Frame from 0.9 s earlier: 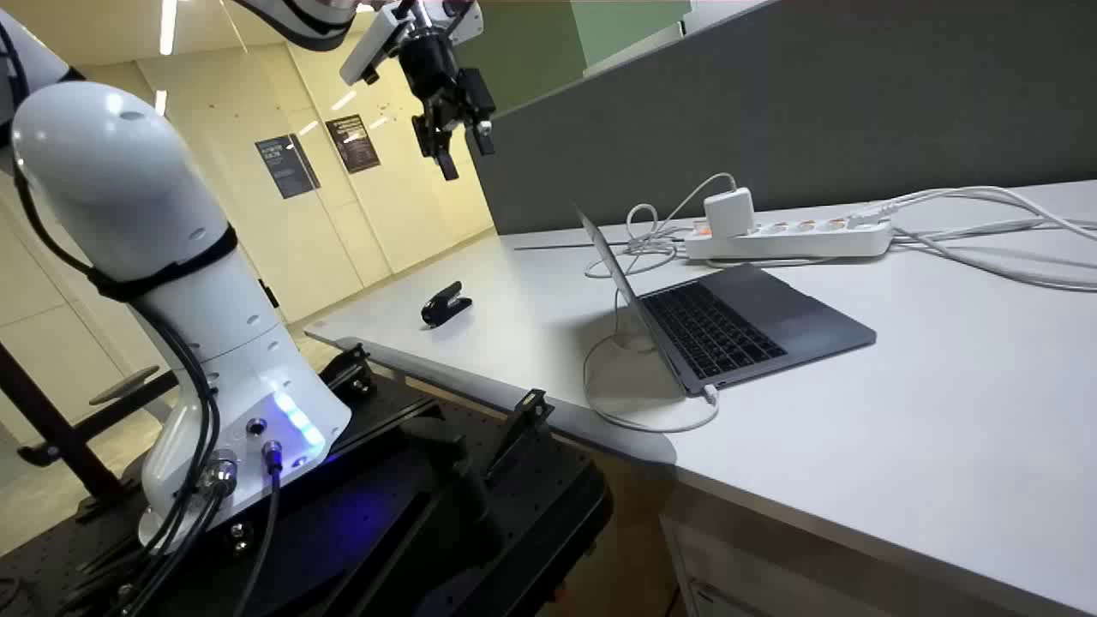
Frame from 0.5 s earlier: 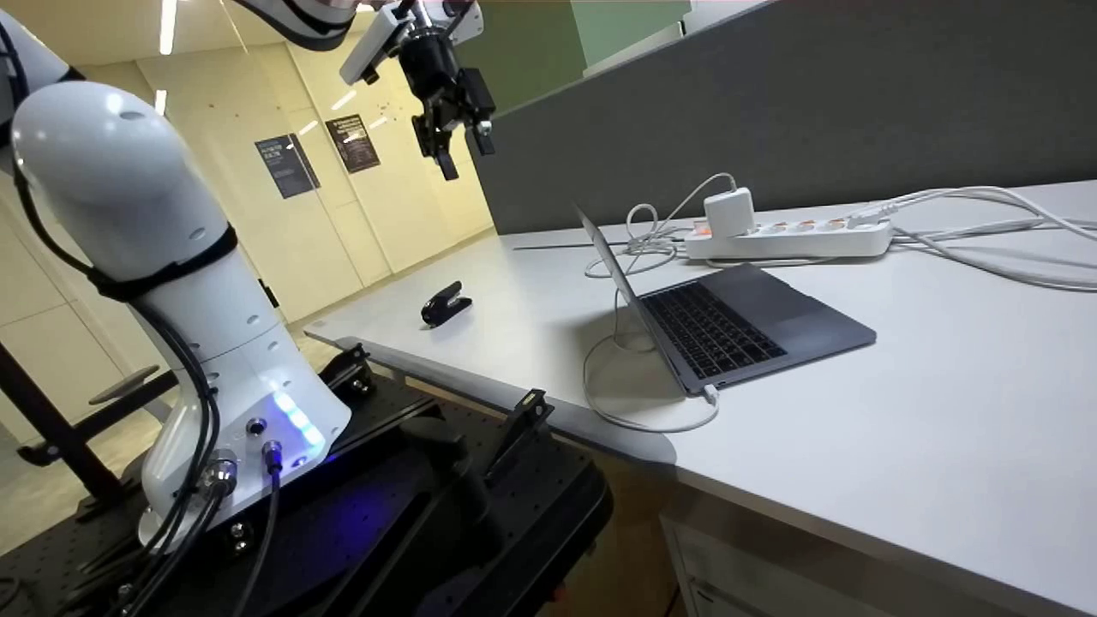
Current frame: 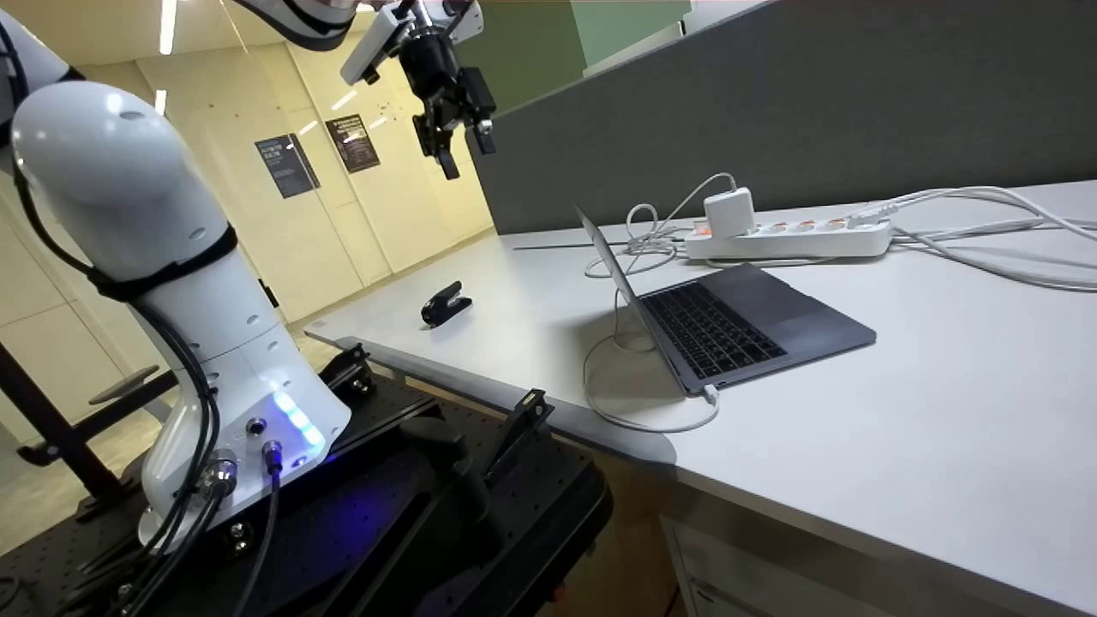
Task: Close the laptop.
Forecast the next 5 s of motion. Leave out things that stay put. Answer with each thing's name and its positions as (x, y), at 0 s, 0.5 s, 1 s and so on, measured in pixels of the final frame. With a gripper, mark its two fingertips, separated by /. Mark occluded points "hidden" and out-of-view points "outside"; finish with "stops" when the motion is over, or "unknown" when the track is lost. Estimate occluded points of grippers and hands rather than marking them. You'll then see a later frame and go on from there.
gripper: (490, 153)/(457, 177) (508, 166)/(479, 184) (542, 197)/(515, 200) (544, 203)/(518, 205) (550, 234)/(534, 223) (579, 226)/(571, 209) (588, 225)/(588, 204) (610, 234)/(607, 217) (651, 216)/(630, 210) (697, 194)/(665, 194) (701, 196)/(671, 194)

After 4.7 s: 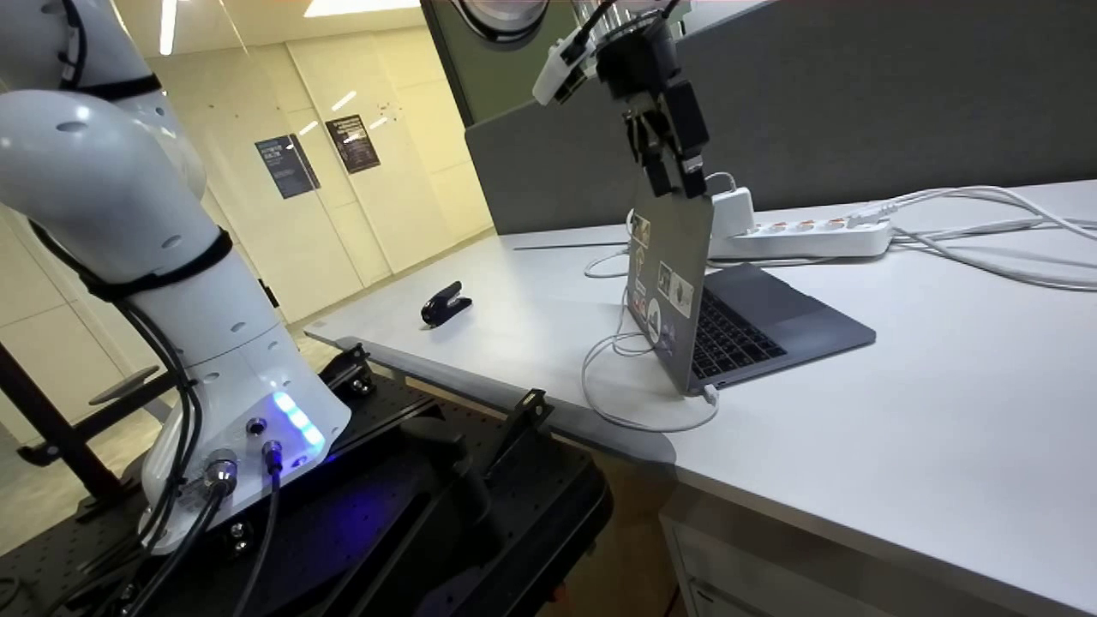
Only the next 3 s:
gray laptop with stickers: (722, 303) (727, 302) (733, 307) (741, 314) (748, 321) stops
gripper: (697, 194)/(665, 194) (707, 205)/(683, 200) (751, 227)/(729, 216) (797, 255)/(772, 242) (814, 297)/(789, 281) (829, 315)/(802, 299) (834, 278)/(806, 265)

